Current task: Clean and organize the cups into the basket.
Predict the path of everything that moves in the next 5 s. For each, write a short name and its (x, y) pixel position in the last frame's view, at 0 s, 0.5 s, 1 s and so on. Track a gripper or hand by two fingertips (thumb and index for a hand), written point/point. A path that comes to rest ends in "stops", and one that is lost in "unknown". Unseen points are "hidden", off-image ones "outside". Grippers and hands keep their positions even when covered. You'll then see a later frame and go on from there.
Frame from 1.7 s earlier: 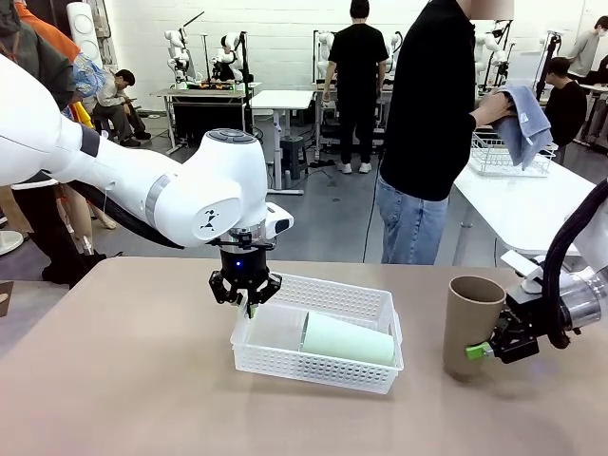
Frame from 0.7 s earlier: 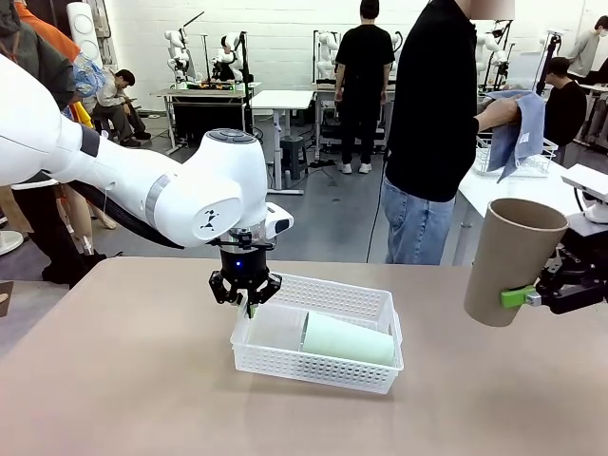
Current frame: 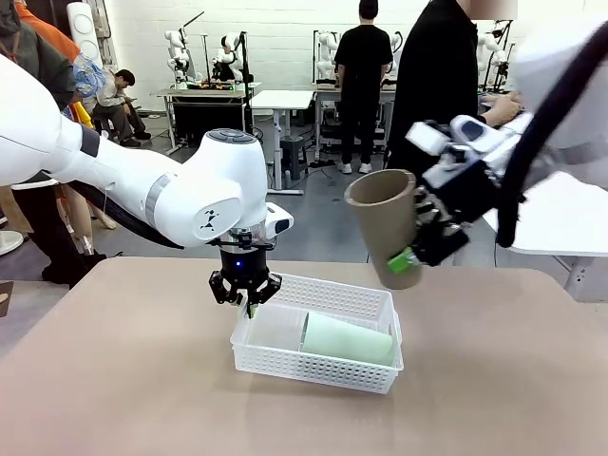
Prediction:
brown cup: (388, 229) (367, 262) (352, 283) (347, 291) (343, 300) (346, 312) stops
brown cup: hidden hidden hidden hidden hidden hidden hidden (497, 111) (501, 120) (511, 143) (497, 216)
blue cloth: (508, 125) hidden hidden hidden hidden hidden hidden (512, 156) (510, 153) (507, 161) (512, 159)
hand on the left: (514, 94)/(523, 103) outside outside outside outside (520, 104)/(532, 110) (515, 102)/(527, 110) (526, 98)/(537, 109) (525, 102)/(536, 111) (523, 120)/(541, 134) (508, 186)/(518, 205)
hand on the right: (486, 98)/(501, 98) outside outside outside outside outside outside outside outside (512, 123)/(529, 124) (513, 130)/(528, 129)
robot's right gripper: (375, 244)/(387, 269) (369, 285)/(375, 308) (360, 290)/(363, 314) (354, 298)/(357, 320) (347, 306)/(351, 329) (345, 305)/(349, 331) (337, 299)/(341, 324) (415, 231)/(430, 259) (585, 227)/outside (548, 265)/(575, 290) (549, 264)/(577, 288)

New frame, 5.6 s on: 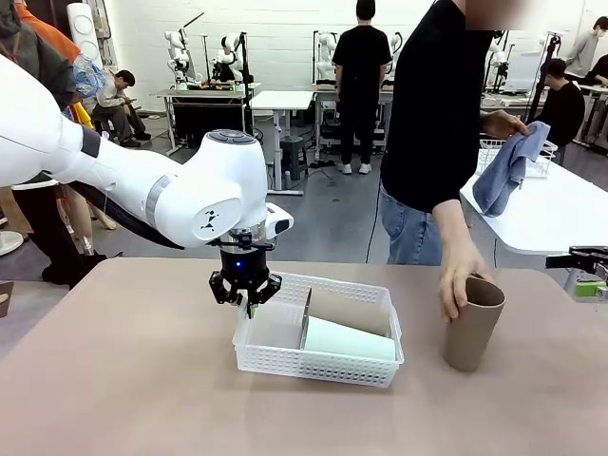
brown cup: (472, 324) (472, 324) (472, 324) (472, 324) (472, 324) (472, 324) (472, 324) (469, 324) (467, 325) (467, 317) (469, 296)
blue cloth: (508, 168) (507, 162) (482, 148) (477, 147) (482, 148) (496, 151) (511, 157) (526, 174) (540, 190) (546, 200) (538, 200)
hand on the left: (493, 284)/(464, 305) (532, 172)/(552, 185) (502, 106)/(512, 119) (497, 105)/(507, 114) (506, 104)/(516, 112) (535, 99)/(544, 106) (562, 102)/(569, 108) (580, 134)/(584, 140) (597, 167)/(599, 172) (592, 186)/(594, 191) (553, 184)/(561, 190)
hand on the right: (513, 134)/(529, 133) (509, 128)/(524, 126) (485, 105)/(497, 108) (478, 102)/(490, 105) (480, 102)/(492, 106) (486, 102)/(499, 106) (490, 102)/(504, 106) outside outside outside outside
robot's right gripper: (549, 264)/(577, 288) (549, 264)/(577, 288) (533, 281)/(555, 306) (511, 305)/(530, 332) (497, 312)/(513, 338) (483, 316)/(499, 342) (474, 316)/(491, 342) (465, 317)/(483, 343) (460, 319)/(480, 345) (448, 323)/(468, 348) (443, 335)/(447, 340)

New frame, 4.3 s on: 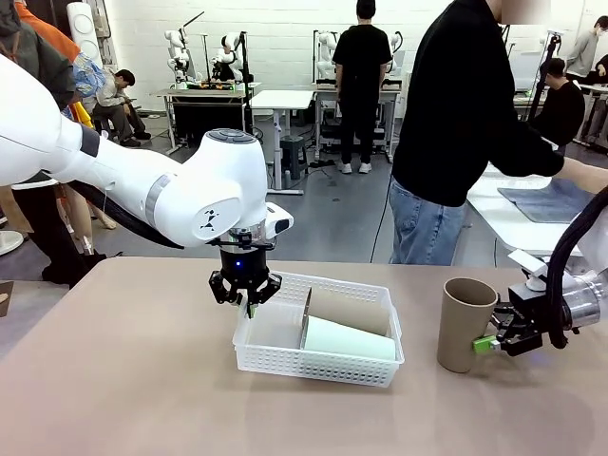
brown cup: (465, 325) (468, 304) (471, 283) (474, 262) (501, 185) (499, 189) (423, 243) (374, 282) (363, 299) (355, 305) (353, 307)
blue cloth: (549, 200) (541, 200) (533, 200) (524, 200) (537, 185) (540, 185) (543, 195) (546, 200) stops
hand on the left: (606, 186)/(606, 191) (569, 185)/(574, 190) (529, 183)/(540, 189) (490, 181)/(506, 188) outside outside outside outside outside (449, 244)/(458, 247) (451, 250)/(460, 254)
hand on the right: outside outside outside (520, 189)/(531, 185) (541, 168)/(550, 171) outside outside outside outside outside outside
robot's right gripper: (453, 321)/(473, 347) (444, 331)/(453, 343) (441, 327)/(457, 347) (458, 253)/(474, 274) (478, 191)/(495, 205) (475, 194)/(492, 209) (391, 252)/(400, 272) (373, 287)/(381, 307) (364, 303)/(371, 325) (355, 307)/(362, 329) (354, 303)/(362, 327)

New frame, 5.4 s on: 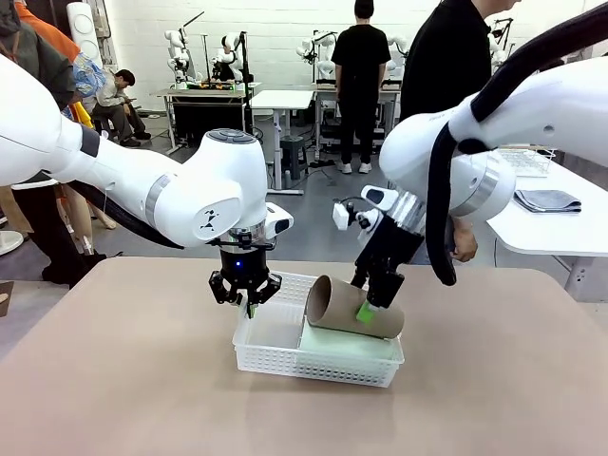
brown cup: (353, 309) (352, 307) (350, 306) (350, 306) (350, 306) (350, 306) (350, 306) (350, 306) (350, 306) (350, 306) (339, 304)
robot's right gripper: (352, 293)/(360, 318) (467, 209)/(493, 232) (564, 232)/(596, 254) (564, 232)/(594, 253) (565, 231)/(595, 252) (565, 231)/(595, 252) (569, 238)/(595, 248) outside outside outside outside

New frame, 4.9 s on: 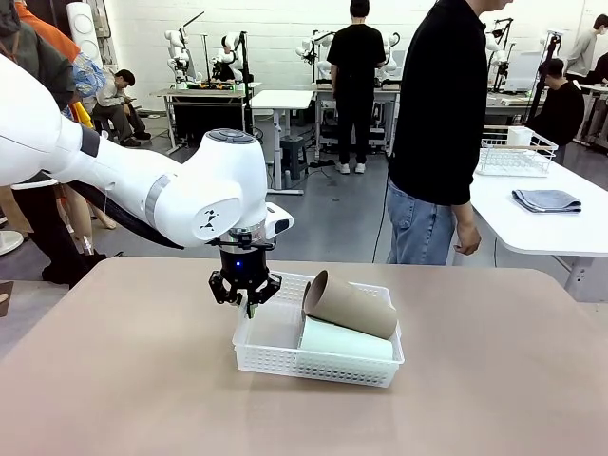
white plastic basket: (318, 331) (264, 319) (210, 308) (163, 300) (145, 297) (137, 295) (140, 298) stops
mint green cup: (345, 345) (291, 334) (237, 323) (192, 314) (173, 310) (163, 308) stops
brown cup: (350, 306) (298, 295) (247, 285) (202, 275) (181, 272) (172, 270) stops
robot's left gripper: (251, 315)/(249, 315) (249, 314)/(247, 314) (167, 288)/(166, 288) (100, 289)/(98, 289) (70, 290)/(68, 290) (80, 292)/(78, 292) (96, 293)/(67, 291) (100, 290)/(64, 288) (106, 282)/(61, 281) (117, 284)/(66, 284) (105, 276)/(47, 278)

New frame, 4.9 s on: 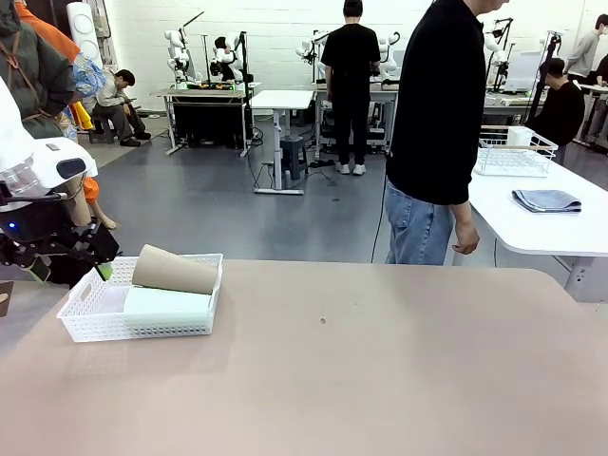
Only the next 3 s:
robot's left gripper: (104, 276)/(47, 277) (110, 273)/(55, 277) (43, 193)/(22, 231) outside outside outside outside

